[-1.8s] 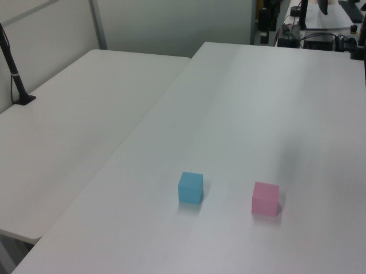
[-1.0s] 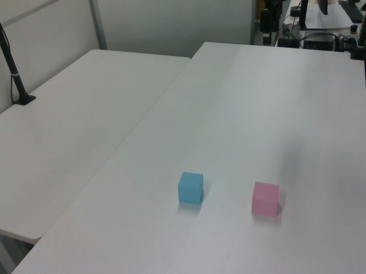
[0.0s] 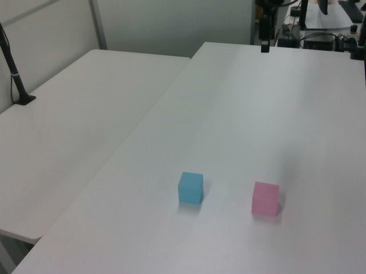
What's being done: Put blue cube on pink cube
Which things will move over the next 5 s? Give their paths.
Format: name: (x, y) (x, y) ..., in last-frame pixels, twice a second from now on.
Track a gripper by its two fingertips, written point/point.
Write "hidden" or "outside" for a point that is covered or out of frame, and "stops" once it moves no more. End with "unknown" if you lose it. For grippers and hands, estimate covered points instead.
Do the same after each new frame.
blue cube: (190, 188) (190, 188) (190, 188) (190, 188) (190, 188) (190, 188) (190, 188) (188, 186) (187, 172) (190, 146) (200, 123)
gripper: (271, 41)/(266, 54) (267, 62)/(261, 77) (245, 106)/(241, 125) (220, 128)/(214, 148) (204, 158)/(198, 179) (199, 170)/(193, 192) (196, 179)/(190, 201) (193, 184)/(189, 198) (191, 165)/(186, 178) (194, 141)/(189, 154) (205, 116)/(199, 128)

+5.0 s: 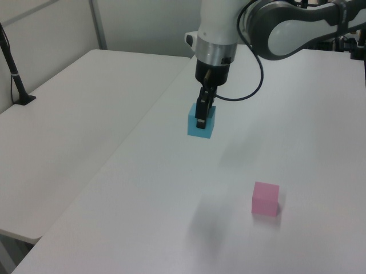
blue cube: (201, 121) (247, 116) (276, 144) (274, 164) (269, 175) (266, 181) stops
gripper: (206, 116)/(201, 127) (247, 109)/(244, 121) (278, 139)/(277, 152) (278, 160)/(275, 173) (274, 172)/(271, 186) (269, 176)/(267, 190) (269, 171)/(267, 192) (269, 160)/(265, 182) (273, 118)/(269, 139) (271, 68)/(267, 86) (275, 35)/(270, 47)

